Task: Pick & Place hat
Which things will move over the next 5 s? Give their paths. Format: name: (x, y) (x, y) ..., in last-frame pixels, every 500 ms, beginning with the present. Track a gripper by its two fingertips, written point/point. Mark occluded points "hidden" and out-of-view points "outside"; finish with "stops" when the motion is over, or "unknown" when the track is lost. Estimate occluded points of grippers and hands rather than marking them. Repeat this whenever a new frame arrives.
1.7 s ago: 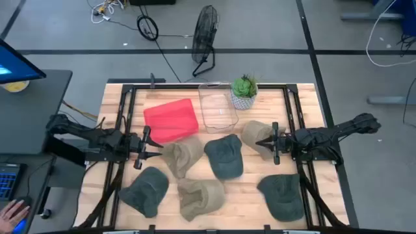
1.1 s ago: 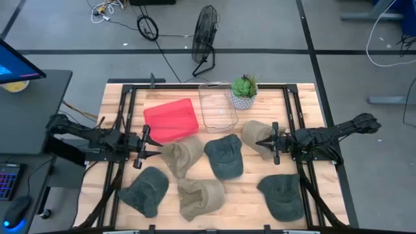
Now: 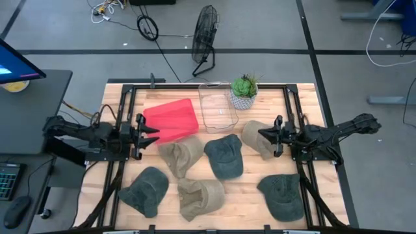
tan baseball cap: (261, 138) (261, 138) (261, 138) (257, 135) (254, 132) (240, 119) (218, 100) (216, 100) (218, 104) stops
robot's left gripper: (161, 131)/(160, 137) (172, 125)/(173, 131) (173, 125)/(174, 131) (173, 125)/(174, 131) (173, 125)/(174, 131) (173, 125)/(174, 131) (173, 125)/(174, 130) (173, 125)/(174, 130) (173, 125)/(174, 131) (173, 126)/(174, 131) (173, 132)/(174, 137)
robot's right gripper: (258, 131)/(258, 131) (251, 131)/(251, 130) (263, 141)/(266, 134) (264, 143)/(268, 139) (259, 139)/(260, 138) (242, 114)/(242, 114) (222, 99)/(222, 98) (220, 102)/(221, 102) (221, 105)/(224, 102) (207, 126)/(210, 121) (194, 148)/(197, 142)

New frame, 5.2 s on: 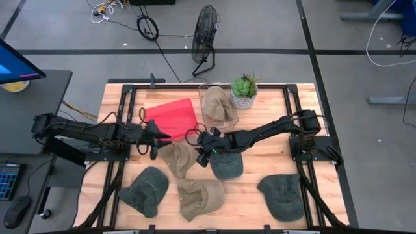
tan baseball cap: (181, 155) (181, 155) (181, 153) (181, 152) (187, 154) (194, 147) (196, 145) (203, 141) (211, 115) (214, 111) (215, 113)
robot's left gripper: (171, 138)/(172, 143) (178, 145)/(178, 151) (177, 142)/(177, 151) (176, 149)/(176, 150) (185, 148)/(185, 148) (191, 143)/(191, 144) (191, 146)/(191, 146) (191, 145)/(192, 149) (190, 141)/(192, 147) stops
robot's right gripper: (195, 149)/(198, 144) (196, 148)/(199, 143) (196, 149)/(199, 144) (196, 149)/(199, 144) (194, 154)/(196, 149) (193, 144)/(195, 137) (196, 142)/(199, 134) (200, 138)/(200, 138) (215, 116)/(215, 116) (216, 102)/(216, 102) (217, 110)/(217, 110)

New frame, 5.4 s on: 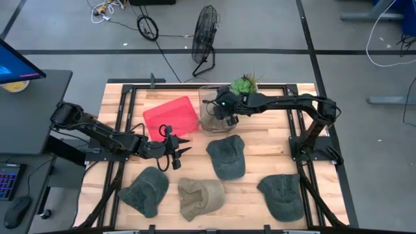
tan baseball cap: (200, 198) (200, 198) (200, 198) (200, 198) (200, 198) (200, 198) (200, 198) (200, 198) (202, 197) (205, 183) (210, 155)
robot's left gripper: (190, 141)/(191, 147) (190, 141)/(191, 147) (190, 141)/(191, 147) (190, 141)/(191, 147) (190, 141)/(191, 147) (191, 151)/(191, 157) (189, 172)/(186, 180) (200, 182)/(196, 192) (201, 180)/(199, 188) (202, 172)/(202, 173) (200, 142)/(200, 143)
robot's right gripper: (220, 108)/(219, 103) (203, 107)/(203, 102) (208, 118)/(208, 117) (216, 118)/(216, 118) (216, 117)/(216, 116) (217, 141)/(216, 134) (223, 173)/(220, 164) (222, 175)/(220, 166) (222, 175)/(220, 166) (222, 174)/(220, 166) (212, 147)/(214, 139)

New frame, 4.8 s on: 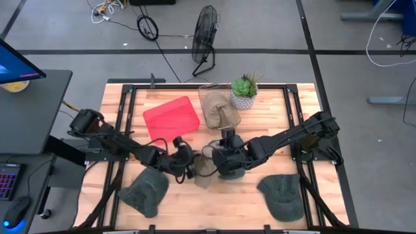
tan baseball cap: (209, 163) (213, 142) (214, 135) (215, 133) (216, 132) (226, 126) (233, 114) (231, 110) (226, 111) (222, 112) (220, 112)
robot's left gripper: (200, 151)/(200, 152) (201, 134)/(202, 135) (203, 133)/(204, 134) (204, 136)/(205, 137) (205, 135)/(206, 137) (210, 131)/(214, 139) (187, 116)/(192, 123) (170, 118)/(173, 124) (176, 119)/(179, 124) (174, 110)/(177, 115) (177, 121)/(178, 125)
robot's right gripper: (217, 153)/(217, 145) (209, 147)/(211, 139) (214, 136)/(216, 128) (219, 129)/(222, 121) (221, 126)/(221, 125) (227, 122)/(227, 122) (243, 103)/(243, 103) (225, 103)/(225, 103) (220, 99)/(220, 99) (220, 105)/(220, 102) (225, 113)/(225, 104)

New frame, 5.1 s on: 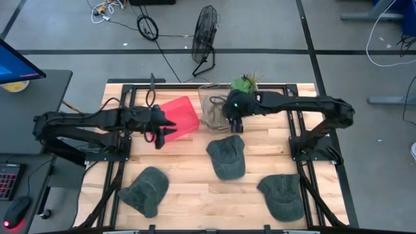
dark green baseball cap: (146, 192) (146, 192) (146, 192) (146, 192) (150, 185) (157, 174) (163, 159) (167, 142) (170, 126) (175, 119) (179, 126)
red plastic tray: (171, 120) (171, 120) (171, 120) (171, 120) (171, 120) (171, 120) (171, 120) (171, 120) (171, 121) (173, 124) (177, 128)
robot's left gripper: (176, 125)/(177, 130) (174, 138)/(175, 143) (156, 163)/(156, 168) (139, 184)/(139, 190) (143, 179)/(142, 189) (147, 181)/(147, 182) (154, 147)/(154, 147) (164, 109)/(164, 109) (168, 103)/(168, 103) (174, 110)/(174, 110) (177, 117)/(177, 120)
robot's right gripper: (225, 119)/(225, 110) (227, 158)/(226, 149) (229, 160)/(228, 152) (227, 160)/(227, 152) (226, 160)/(226, 152) (225, 160)/(224, 151) (218, 159)/(217, 150) stops

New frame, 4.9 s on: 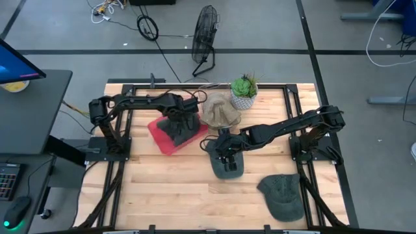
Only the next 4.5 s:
dark green baseball cap: (179, 127) (176, 121) (172, 116) stops
red plastic tray: (177, 129) (174, 123) (171, 117) stops
robot's left gripper: (178, 118)/(178, 120) (170, 104)/(170, 112) (173, 108)/(174, 115) (189, 122)/(189, 129) (192, 127)/(193, 135) (192, 129)/(193, 137) (195, 136)/(194, 144) (212, 140)/(210, 148) (216, 145)/(213, 153) (221, 145)/(217, 153)
robot's right gripper: (216, 159)/(215, 150) (217, 161)/(216, 152) (222, 164)/(221, 155) (230, 159)/(230, 151) (234, 162)/(233, 159) (233, 161)/(233, 161) (235, 162)/(235, 162) (223, 159)/(223, 159) stops

